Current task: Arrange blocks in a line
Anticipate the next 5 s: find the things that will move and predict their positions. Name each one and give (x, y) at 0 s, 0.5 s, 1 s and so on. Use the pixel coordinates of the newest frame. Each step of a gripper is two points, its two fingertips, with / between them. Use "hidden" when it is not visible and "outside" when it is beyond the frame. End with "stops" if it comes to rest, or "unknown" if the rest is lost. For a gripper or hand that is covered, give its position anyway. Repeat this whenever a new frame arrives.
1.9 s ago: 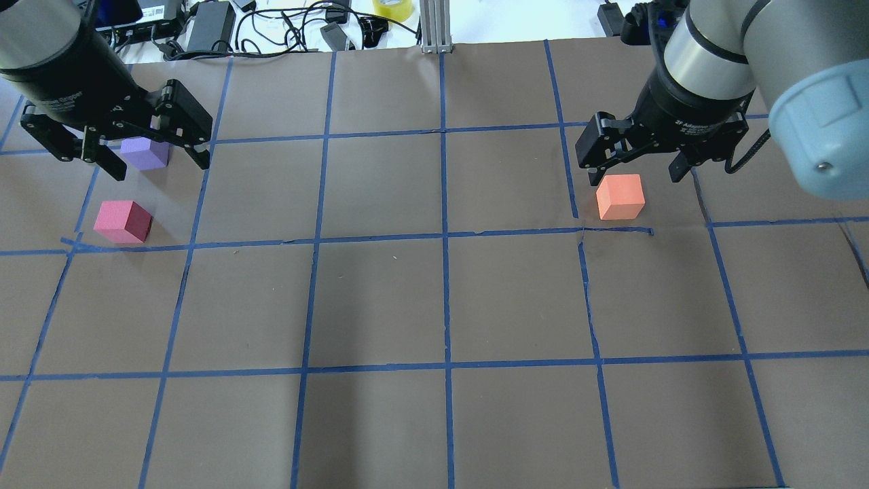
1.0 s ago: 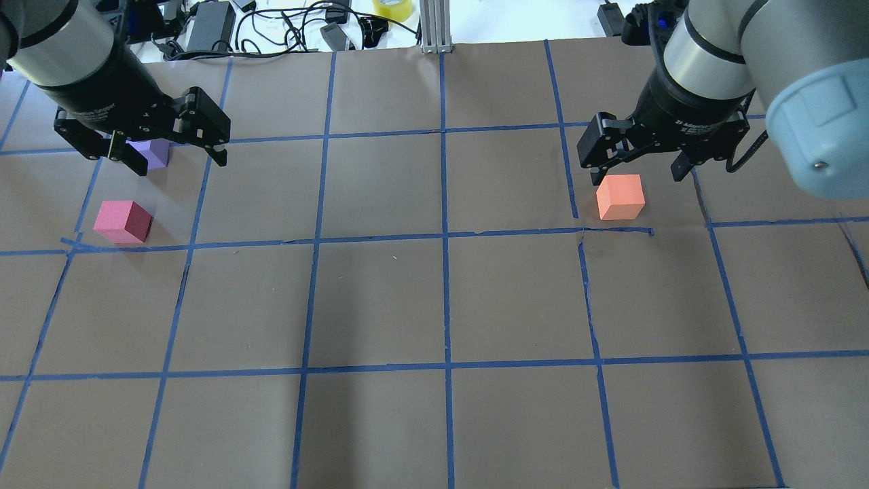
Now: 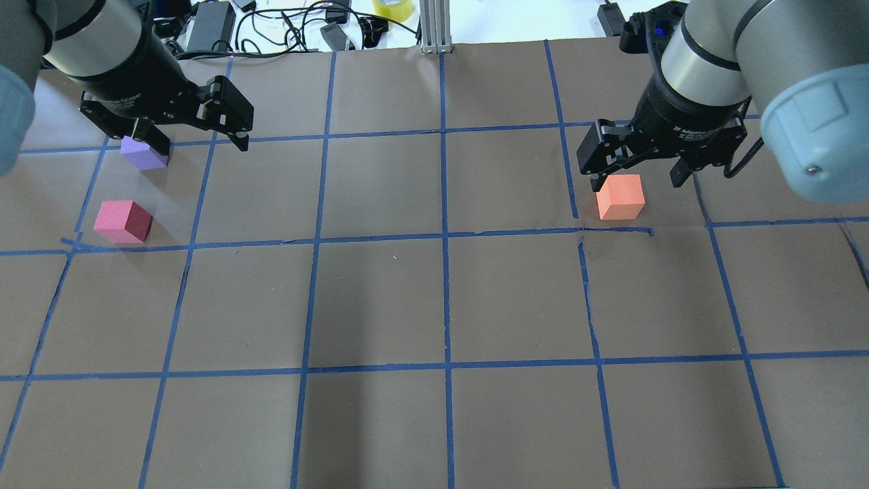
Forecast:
orange block: (621, 197) (621, 197) (621, 197) (621, 197) (621, 197) (621, 197) (621, 198) (621, 198) (621, 195) (621, 189) (578, 166)
robot's left gripper: (181, 148)/(253, 145) (189, 151)/(263, 152) (190, 138)/(264, 138) (192, 104)/(265, 104) (191, 98)/(263, 99) (197, 99)/(268, 100) (214, 143)/(283, 144) (218, 134)/(286, 137) stops
robot's right gripper: (596, 188)/(669, 184) (596, 187)/(668, 184) (599, 185)/(670, 183) (598, 185)/(663, 182) (582, 167)/(637, 162) (591, 166)/(641, 158) (601, 179)/(649, 172) (598, 188)/(645, 183) (597, 196)/(641, 191) (605, 184)/(635, 180) (564, 162)/(595, 162)

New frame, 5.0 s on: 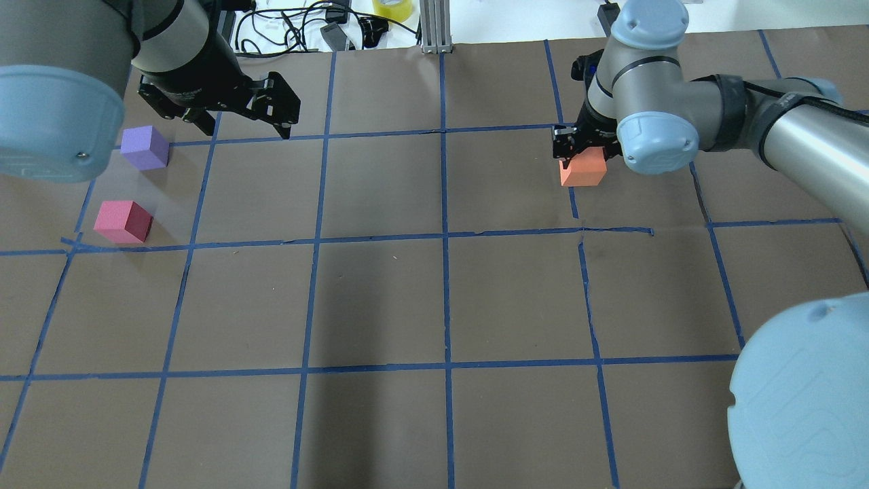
orange block: (582, 166) (511, 164) (464, 168) (435, 172) (420, 176) (418, 177) (418, 177) (418, 177) (418, 177) (418, 177) (408, 167)
robot's left gripper: (216, 130)/(285, 131) (216, 128)/(285, 130) (214, 129)/(284, 131) (213, 127)/(283, 129) (209, 127)/(279, 129) (205, 127)/(275, 130) (215, 121)/(280, 123) (264, 111)/(321, 109) (338, 119)/(389, 116) (379, 134)/(426, 131) (390, 155)/(435, 152)
robot's right gripper: (568, 163)/(599, 162) (502, 158)/(532, 160) (447, 159)/(476, 162) (420, 170)/(448, 171) (408, 174)/(437, 176) (397, 164)/(443, 167) (422, 130)/(474, 131) (513, 98)/(573, 93) (575, 104)/(635, 96) (585, 104)/(645, 96) (586, 105)/(645, 96)

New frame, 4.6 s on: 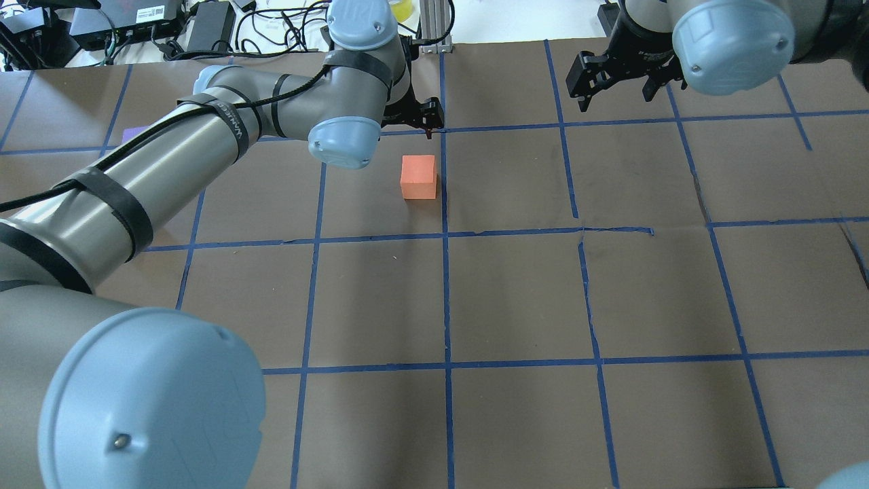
orange block: (418, 177) (407, 166) (396, 156) (385, 146) (269, 124) (167, 128) (131, 143) (126, 148) (124, 152) (122, 163) (121, 174)
purple block: (145, 147) (145, 147) (145, 147) (145, 147) (145, 147) (145, 147) (145, 147) (144, 147) (143, 147) (130, 145) (117, 144)
robot's left gripper: (381, 136)/(428, 134) (390, 158)/(435, 155) (406, 167)/(435, 164) (372, 136)/(398, 133) (259, 112)/(285, 109) (156, 116)/(181, 116) (119, 131)/(144, 132) (121, 142)/(144, 143) (114, 140)/(137, 141) (111, 142)/(134, 142) (111, 165)/(134, 164)
robot's right gripper: (585, 105)/(645, 96) (586, 105)/(645, 96) (585, 105)/(644, 96) (587, 102)/(648, 93) (589, 110)/(650, 101) (590, 109)/(651, 100) (600, 118)/(667, 110) (608, 144)/(678, 136) stops

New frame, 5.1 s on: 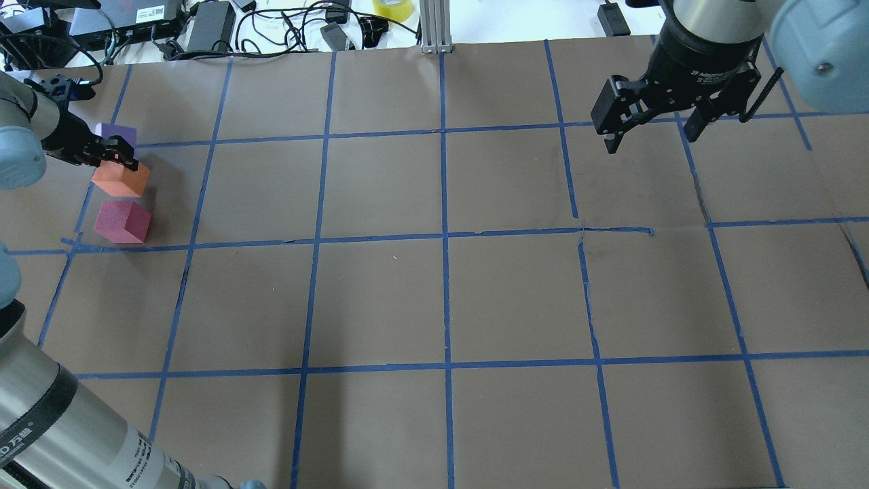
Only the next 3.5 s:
purple block: (114, 144) (121, 139) (129, 133) stops
robot's left gripper: (111, 166)/(133, 164) (117, 166)/(139, 164) (128, 170)/(149, 167) (125, 170)/(146, 167) (125, 170)/(146, 168) (108, 158)/(143, 157) (100, 155)/(142, 152) (92, 137)/(139, 135)
robot's right gripper: (612, 146)/(685, 136) (612, 151)/(685, 141) (612, 152)/(685, 142) (613, 152)/(685, 142) (612, 151)/(685, 142) (613, 150)/(685, 140) (637, 150)/(712, 136) (640, 149)/(716, 134)

